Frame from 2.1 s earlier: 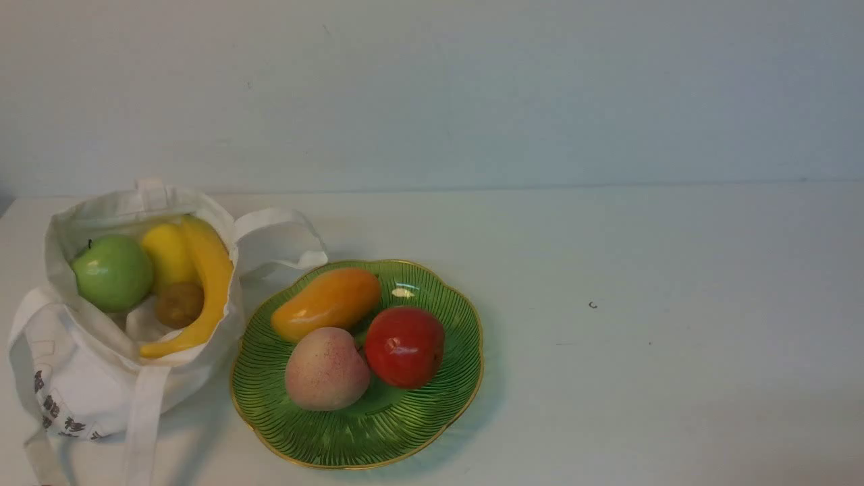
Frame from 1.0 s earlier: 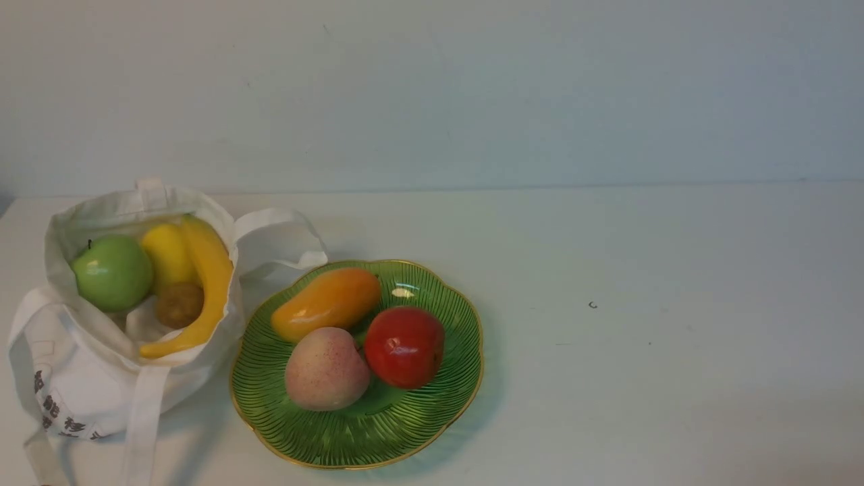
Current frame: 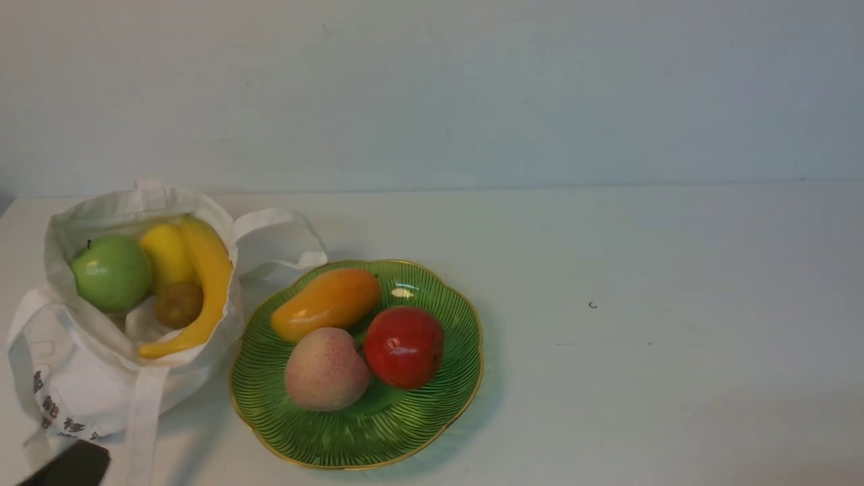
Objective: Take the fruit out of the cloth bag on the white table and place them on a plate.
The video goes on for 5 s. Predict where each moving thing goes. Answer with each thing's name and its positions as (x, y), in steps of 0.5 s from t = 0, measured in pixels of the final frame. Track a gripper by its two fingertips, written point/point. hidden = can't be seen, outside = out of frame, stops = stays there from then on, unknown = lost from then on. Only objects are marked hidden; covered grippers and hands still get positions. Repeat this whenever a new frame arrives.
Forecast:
green apple: (113, 273) (113, 273) (113, 273) (113, 273) (113, 273) (127, 274) (126, 273) (126, 273) (125, 277) (123, 267) (131, 244)
robot's left gripper: (93, 454)/(93, 454) (46, 299)/(46, 299) (85, 296)/(85, 296) (85, 263)/(134, 269) (87, 258)/(155, 272) (118, 264)/(125, 266) (112, 241)/(113, 241) (95, 241)/(152, 252) (100, 270)/(162, 288) (101, 273)/(159, 289) (60, 213)/(132, 222)

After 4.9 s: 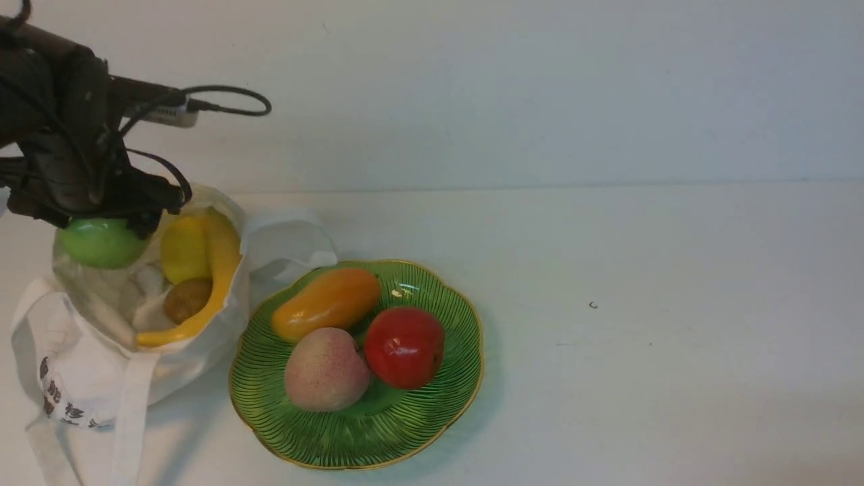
green apple: (105, 229) (233, 304) (361, 378) (393, 368) (409, 375) stops
red apple: (404, 347) (404, 346) (405, 346) (408, 316) (410, 305) (414, 304) stops
robot's left gripper: (72, 218)/(140, 228) (154, 253)/(225, 254) (352, 371)/(411, 396) (367, 341)/(426, 367) (388, 289)/(457, 312) (280, 209)/(281, 210) (246, 450)/(246, 450) outside (117, 449)/(117, 449) outside outside

